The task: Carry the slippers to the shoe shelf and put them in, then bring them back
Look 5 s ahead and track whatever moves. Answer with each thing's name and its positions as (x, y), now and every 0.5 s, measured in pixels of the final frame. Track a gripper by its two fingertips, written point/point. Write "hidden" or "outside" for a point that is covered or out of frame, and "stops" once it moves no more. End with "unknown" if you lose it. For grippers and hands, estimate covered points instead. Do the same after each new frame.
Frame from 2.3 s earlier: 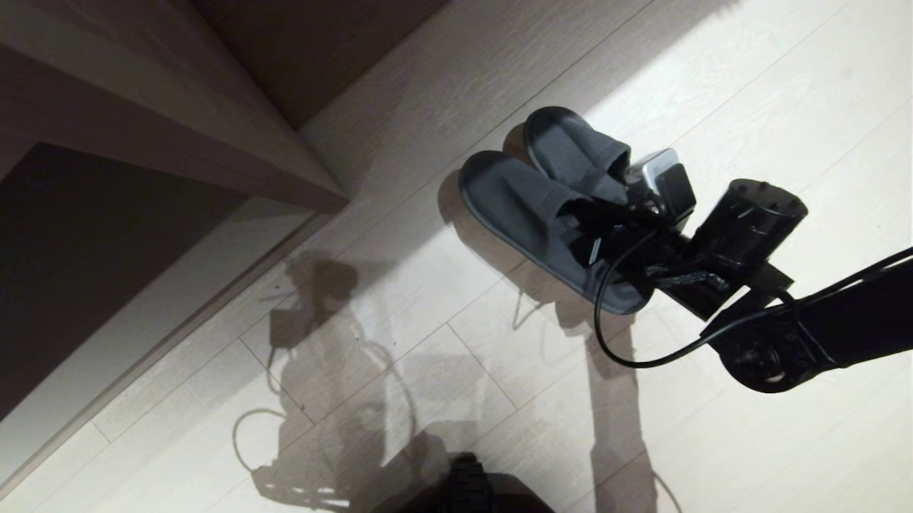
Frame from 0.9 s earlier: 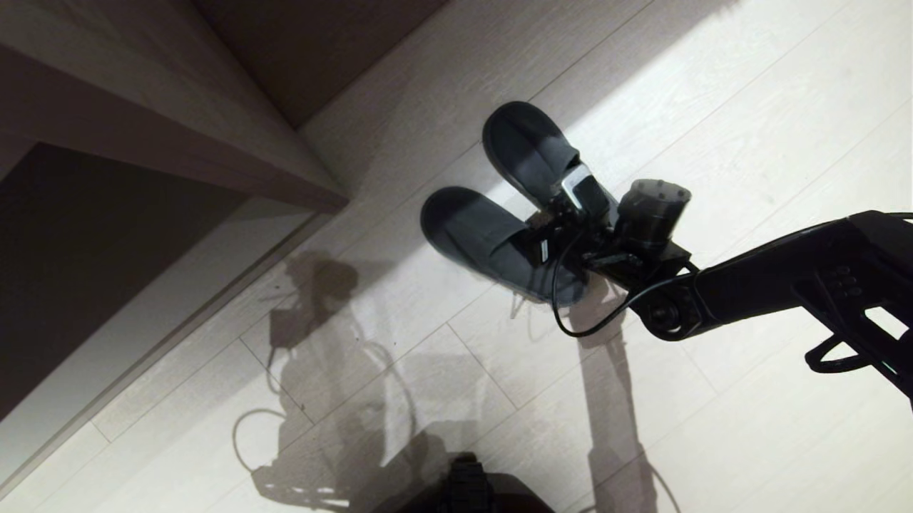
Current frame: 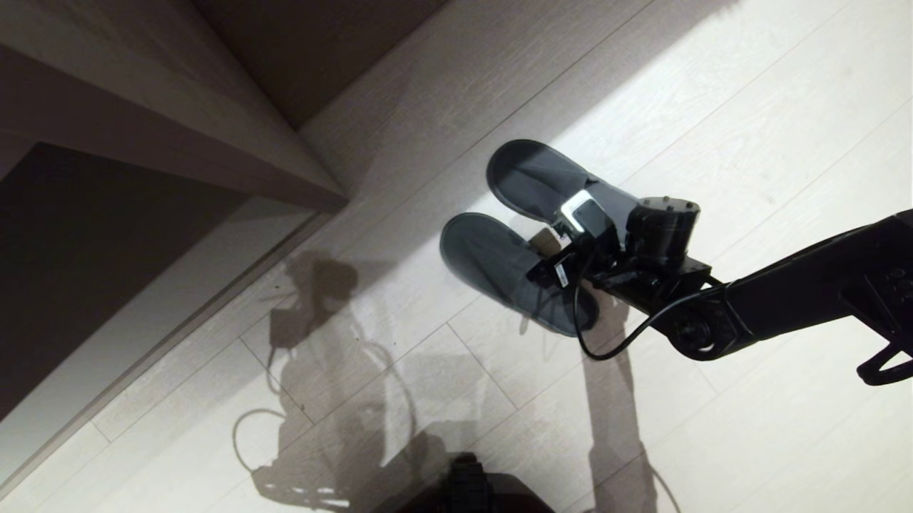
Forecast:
dark gray slipper: (516, 274) (530, 273) (518, 265) (518, 265) (518, 265) (518, 265) (519, 263) (520, 260) (527, 249) (535, 240) (540, 235)
dark gray slipper: (566, 194) (568, 194) (568, 194) (568, 194) (568, 194) (568, 194) (568, 194) (568, 194) (574, 192) (585, 188) (591, 187)
robot's right gripper: (523, 244)/(570, 207) (530, 252)/(581, 211) (546, 280)/(595, 237) (521, 276)/(557, 243) (456, 251)/(458, 250) (435, 294)/(437, 294) (441, 298)/(442, 297) (451, 283)/(452, 282) (464, 252)/(466, 252) (477, 246)/(479, 245) (485, 237)/(486, 237)

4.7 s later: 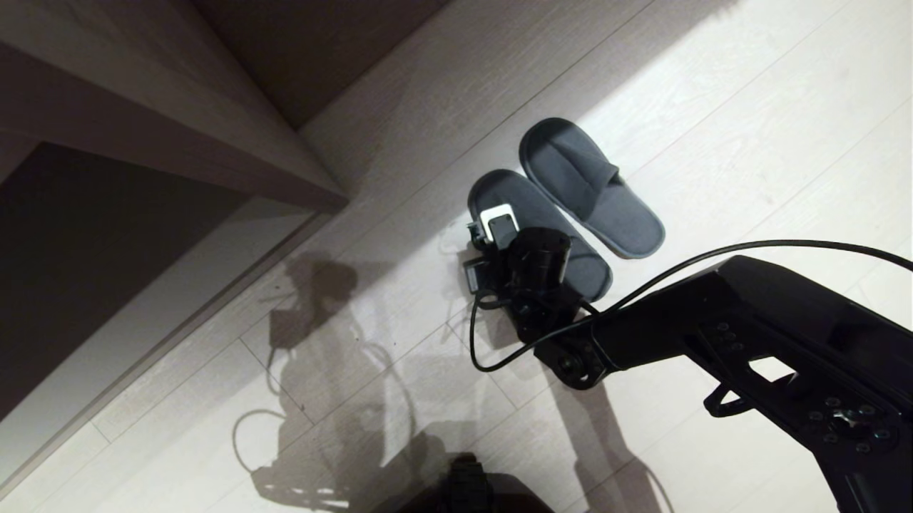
dark gray slipper: (538, 237) (541, 234) (541, 234) (541, 234) (541, 234) (541, 234) (540, 234) (537, 241) (528, 261) (522, 282) (517, 302)
dark gray slipper: (589, 187) (592, 187) (592, 187) (592, 187) (592, 187) (592, 187) (592, 187) (588, 195) (573, 221) (563, 245) (552, 268)
robot's right gripper: (484, 236)/(485, 236) (477, 235)/(478, 234) (485, 207)/(487, 207) (624, 149)/(626, 149) outside outside outside outside stops

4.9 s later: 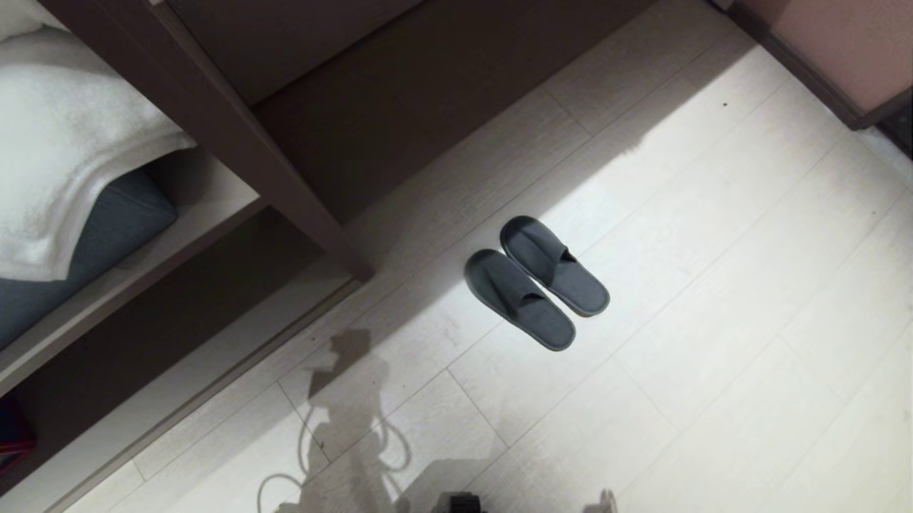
dark gray slipper: (518, 299) (513, 319) (509, 339) (506, 359) (505, 379) (504, 400) (503, 422) (502, 444) (502, 459) (502, 459) (544, 471)
dark gray slipper: (553, 265) (546, 288) (541, 309) (536, 331) (533, 352) (529, 373) (528, 395) (526, 418) (526, 435) (526, 435) (572, 450)

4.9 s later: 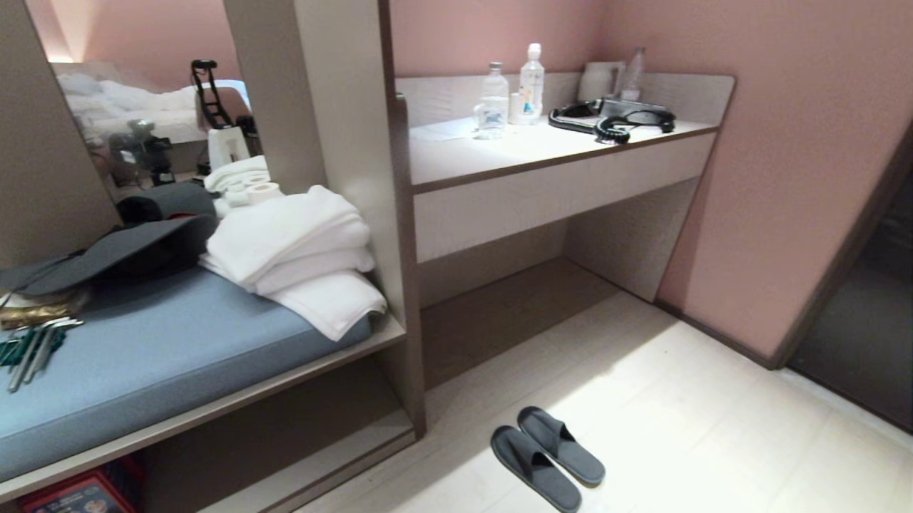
dark gray slipper: (534, 467) (610, 493) (657, 503) (693, 510) (693, 509) (691, 506) (683, 492) (676, 479) stops
dark gray slipper: (561, 445) (649, 482) (699, 498) (736, 510) (736, 509) (737, 505) (727, 491) (718, 477) stops

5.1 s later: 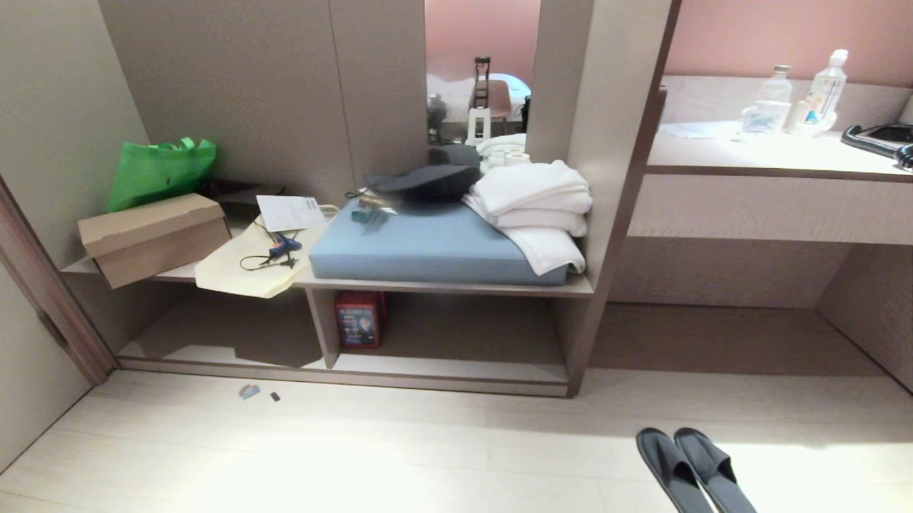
dark gray slipper: (675, 476) (657, 447) (645, 423) (634, 399) (623, 378) (618, 369) (612, 358) (602, 340) (596, 327) stops
dark gray slipper: (715, 475) (696, 445) (681, 422) (667, 399) (654, 378) (648, 368) (642, 357) (630, 340) (623, 327) stops

